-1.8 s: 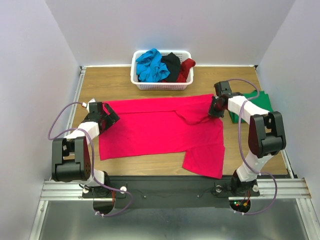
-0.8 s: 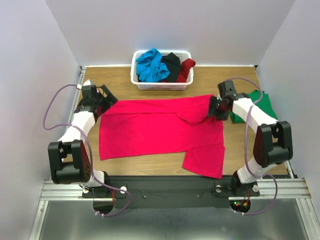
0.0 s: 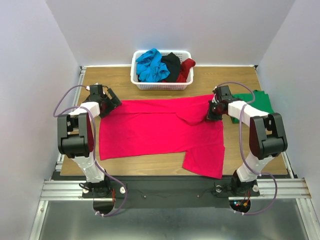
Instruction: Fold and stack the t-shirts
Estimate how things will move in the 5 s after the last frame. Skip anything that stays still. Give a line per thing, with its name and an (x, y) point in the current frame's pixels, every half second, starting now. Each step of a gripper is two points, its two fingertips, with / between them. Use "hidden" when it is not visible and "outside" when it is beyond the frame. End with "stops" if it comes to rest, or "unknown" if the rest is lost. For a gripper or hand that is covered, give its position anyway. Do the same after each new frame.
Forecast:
pink-red t-shirt: (166, 130) (166, 130) (166, 130) (166, 130) (168, 128) (169, 125) stops
left gripper: (121, 104)/(102, 117) (120, 104)/(102, 117) (120, 104)/(101, 118) (119, 101)/(101, 115) (118, 96)/(100, 109) (117, 94)/(99, 107) (121, 105)/(102, 120) (123, 125)/(106, 144) (122, 140)/(110, 159) (120, 143)/(113, 155) (120, 144)/(115, 153)
right gripper: (207, 119)/(210, 121) (207, 113)/(216, 117) (207, 108)/(221, 114) (202, 103)/(221, 109) (198, 97)/(216, 103) (199, 93)/(217, 99) (208, 101)/(225, 110) (214, 115)/(232, 127) (215, 125)/(234, 136) (215, 128)/(234, 140) (214, 141)/(234, 155)

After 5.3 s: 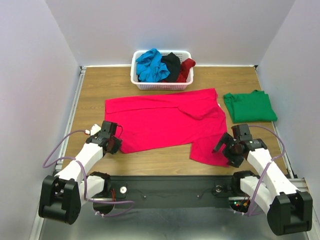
pink-red t-shirt: (170, 124) (170, 124) (169, 123) (167, 121) (166, 116) (166, 112) stops
left gripper: (121, 145)/(117, 152) (121, 145)/(118, 152) (121, 145)/(118, 151) (122, 140)/(118, 146) (120, 130)/(116, 136) (117, 120)/(113, 126) (117, 114)/(110, 122) (122, 108)/(104, 126) (121, 118)/(103, 136) (121, 121)/(102, 139) (121, 121)/(102, 140)
right gripper: (213, 151)/(234, 166) (217, 156)/(229, 164) (219, 155)/(222, 158) (218, 130)/(221, 133) (215, 108)/(218, 111) (212, 95)/(215, 98) (210, 91)/(215, 95) (200, 91)/(216, 102) (195, 105)/(212, 114) (188, 102)/(206, 110) (188, 94)/(206, 101)

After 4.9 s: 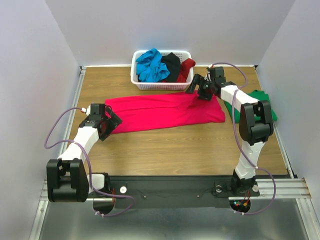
pink-red t-shirt: (166, 111) (166, 111) (166, 111) (166, 111) (166, 111) (166, 111) (166, 111) (166, 110) (166, 109) (166, 109) (170, 121)
left gripper: (122, 121)/(102, 140) (121, 121)/(102, 140) (121, 121)/(102, 140) (121, 121)/(102, 140) (122, 121)/(103, 140) (122, 122)/(103, 141) (122, 122)/(102, 141) (123, 121)/(104, 139) (124, 112)/(105, 129) (136, 107)/(117, 121) (154, 131)/(134, 145)
right gripper: (186, 92)/(204, 100) (193, 97)/(211, 104) (202, 103)/(207, 106) (202, 104)/(206, 106) (200, 103)/(204, 105) (197, 96)/(201, 98) (201, 96)/(204, 99) (199, 93)/(202, 96) (197, 95)/(208, 99) (195, 100)/(210, 106) (193, 93)/(208, 98)

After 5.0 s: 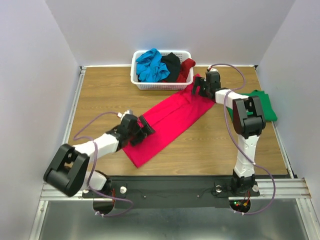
pink-red t-shirt: (170, 121) (178, 126) (179, 127) (179, 127) (180, 127) (180, 126) (182, 125) (186, 116) (189, 111) (189, 110) (190, 109)
left gripper: (154, 131)/(134, 145) (158, 147)/(137, 163) (139, 143)/(122, 163) (139, 149)/(129, 159) (138, 153)/(133, 158) (138, 154)/(135, 157) (145, 143)/(142, 147) (158, 121)/(154, 125) (173, 100)/(170, 103) (176, 97)/(172, 101) (177, 95)/(173, 99)
right gripper: (193, 93)/(208, 98) (195, 89)/(211, 94) (178, 106)/(196, 112) (159, 166)/(173, 180) (156, 179)/(167, 189) (157, 178)/(164, 184) (161, 169)/(166, 172) (178, 139)/(182, 143) (195, 121)/(198, 123) (199, 114)/(202, 116) (202, 109)/(206, 111)

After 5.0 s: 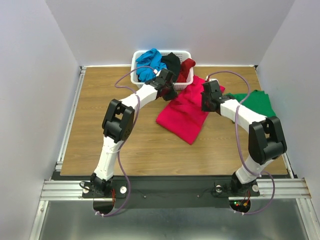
pink-red t-shirt: (190, 109) (190, 109) (190, 109) (190, 109) (190, 109) (189, 113) (187, 116) (180, 128) (175, 139) (178, 135) (183, 129)
left gripper: (177, 95)/(173, 99) (183, 95)/(163, 104) (166, 119)/(144, 130) (163, 117)/(151, 124) (159, 121)/(157, 125) (156, 128)/(154, 131) (154, 131)/(151, 134) (145, 141)/(142, 144) (138, 139)/(136, 142) (151, 116)/(149, 120) (171, 101)/(168, 105)
right gripper: (202, 109)/(206, 111) (195, 106)/(210, 107) (186, 110)/(202, 110) (185, 107)/(201, 108) (180, 139)/(196, 135) (178, 157)/(189, 151) (180, 155)/(186, 154) (173, 168)/(177, 168) (169, 171)/(173, 173) (183, 145)/(186, 148) (196, 136)/(199, 139)

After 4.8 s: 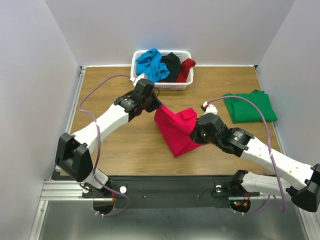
pink-red t-shirt: (181, 130) (187, 127) (190, 128) (190, 128) (190, 128) (190, 128) (191, 120) (199, 117) (218, 114) (234, 107) (239, 101)
left gripper: (162, 104)/(159, 107) (184, 97)/(181, 101) (193, 103)/(189, 105) (187, 103)/(173, 108) (176, 110)/(155, 118) (154, 128)/(135, 140) (148, 129)/(130, 142) (143, 127)/(126, 139) (141, 119)/(124, 130) (139, 114)/(123, 125) (140, 113)/(123, 124)
right gripper: (191, 137)/(195, 140) (202, 134)/(206, 137) (210, 133)/(214, 136) (206, 137)/(220, 146) (202, 139)/(221, 151) (198, 135)/(213, 149) (203, 124)/(210, 131) (210, 115)/(214, 118) (222, 104)/(225, 107) (230, 89)/(234, 92) (233, 82)/(237, 86)

